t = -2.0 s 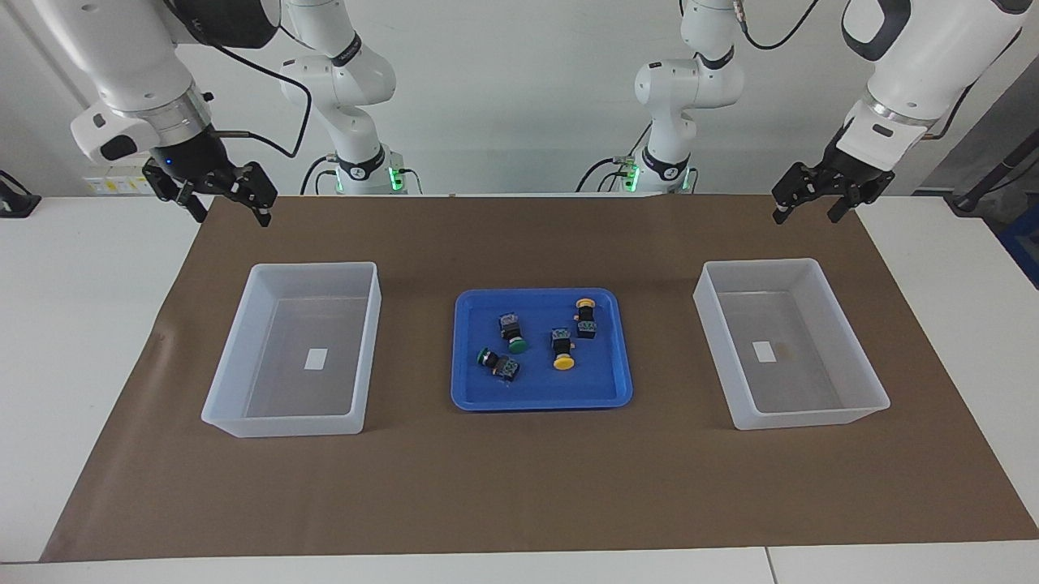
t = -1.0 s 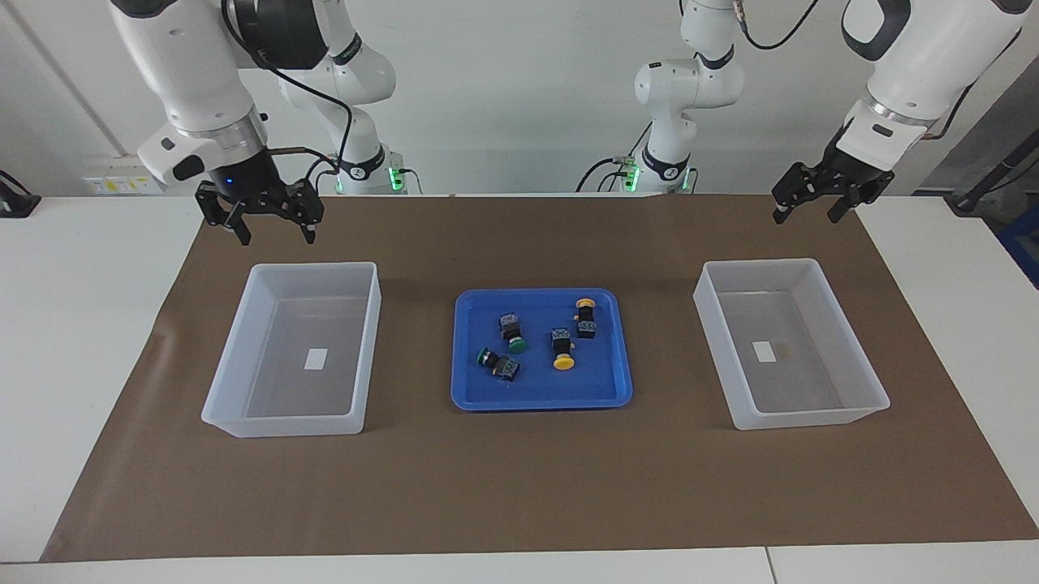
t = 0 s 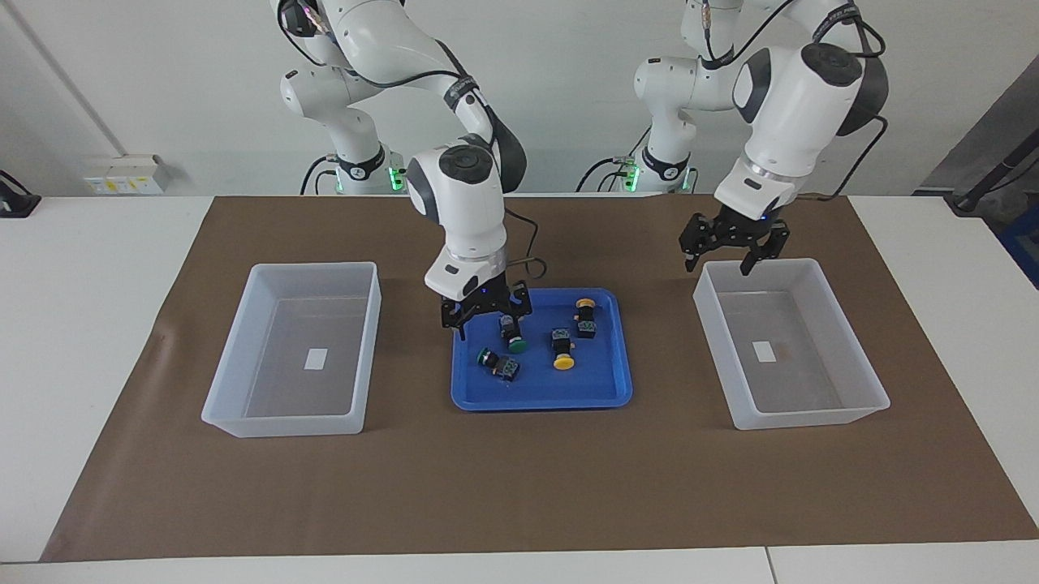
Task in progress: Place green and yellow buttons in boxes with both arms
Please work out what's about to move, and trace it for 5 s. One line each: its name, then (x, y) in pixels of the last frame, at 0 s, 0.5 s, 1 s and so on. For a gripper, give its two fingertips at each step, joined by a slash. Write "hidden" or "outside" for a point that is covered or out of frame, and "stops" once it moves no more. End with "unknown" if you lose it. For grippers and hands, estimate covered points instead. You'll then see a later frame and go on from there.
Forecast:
green push button: (513, 333) (513, 333) (512, 332) (498, 330) (424, 312) (325, 321) (280, 347) (293, 370) stops
yellow push button: (584, 318) (584, 318) (584, 318) (584, 318) (599, 313) (640, 312) (702, 321) (769, 342) (780, 371) stops
robot's left gripper: (693, 268)/(744, 271) (624, 310)/(671, 312) (588, 318)/(632, 324) (566, 329)/(605, 334) (581, 330)/(600, 332) (632, 325)/(652, 325) (736, 346)/(757, 346) (786, 358)/(808, 358) (773, 389)/(797, 389) (782, 367)/(832, 367) (789, 286)/(841, 287)
robot's right gripper: (465, 337)/(513, 330) (492, 341)/(535, 334) (493, 346)/(524, 341) (492, 345)/(508, 343) (436, 312)/(454, 312) (295, 333)/(314, 331) (282, 373)/(300, 371) (268, 374)/(317, 368) (279, 341)/(335, 329) (432, 340)/(480, 319) (491, 370)/(528, 345)

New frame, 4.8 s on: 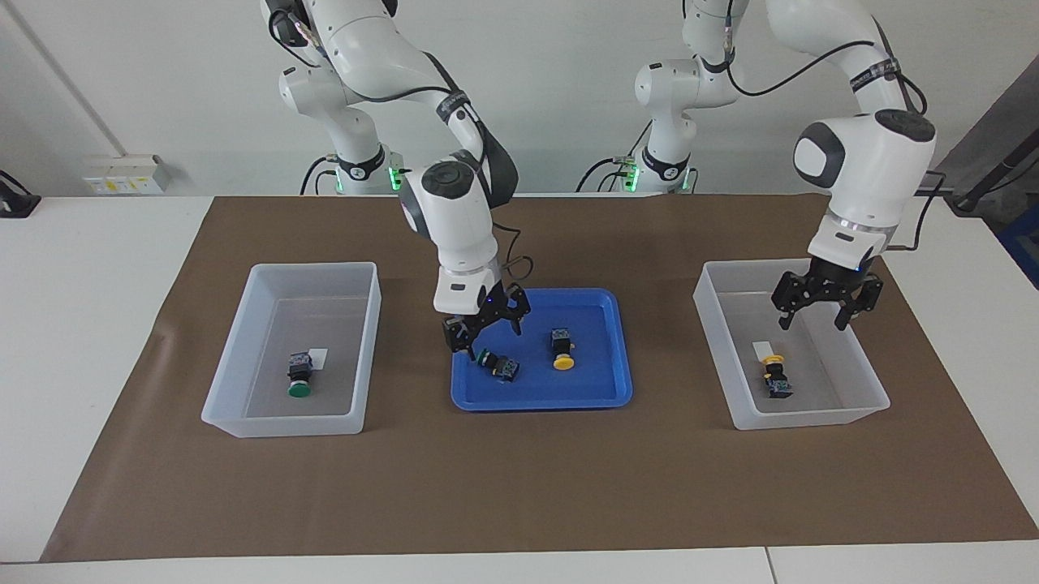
green push button: (497, 363) (497, 363) (489, 364) (479, 365) (391, 346) (322, 337) (310, 335) (319, 334) stops
yellow push button: (562, 349) (562, 349) (562, 349) (562, 349) (562, 349) (562, 349) (566, 348) (573, 348) (624, 348) (713, 348) (767, 355)
robot's left gripper: (789, 320)/(841, 320) (781, 268)/(833, 268) (783, 259)/(837, 259) (700, 299)/(753, 300) (644, 328)/(696, 329) (564, 348)/(610, 351) (548, 352)/(592, 355) (566, 358)/(581, 359) (599, 359)/(616, 359) (702, 360)/(720, 358) (755, 367)/(774, 364)
robot's right gripper: (477, 360)/(518, 337) (485, 375)/(520, 349) (487, 375)/(515, 351) (473, 374)/(490, 362) (378, 350)/(401, 340) (294, 344)/(317, 335) (298, 335)/(319, 328) (296, 338)/(333, 326) (269, 328)/(320, 323) (228, 271)/(285, 271) (197, 227)/(256, 233)

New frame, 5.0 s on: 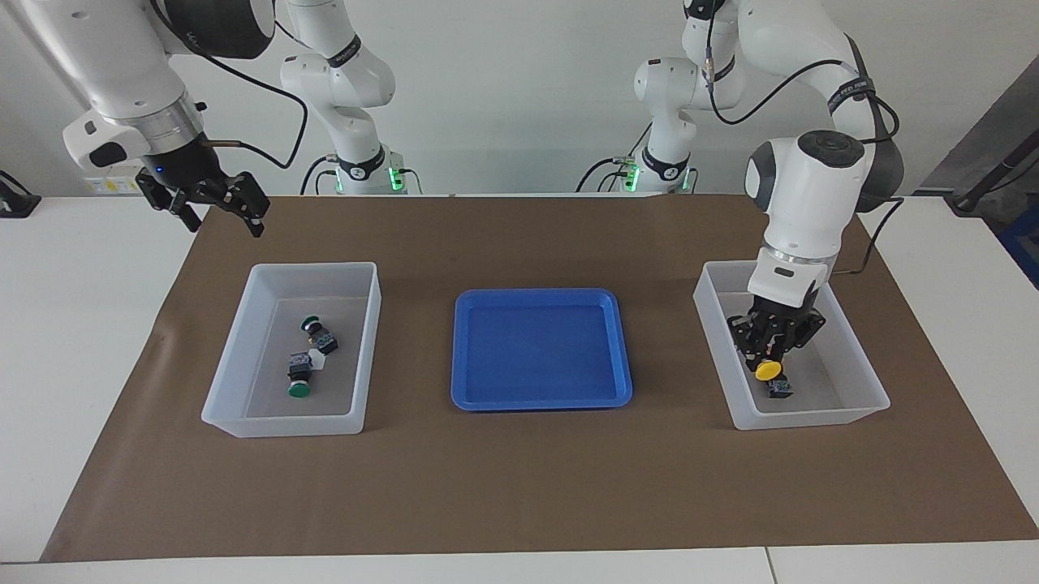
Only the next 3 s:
yellow push button: (766, 355) (788, 358) (776, 372) (762, 386) stops
robot's left gripper: (754, 367)/(773, 364) (781, 366)/(799, 365) (764, 384)/(782, 384) (757, 392)/(793, 391) (768, 362)/(820, 360) (786, 279)/(842, 275) (797, 248)/(853, 247)

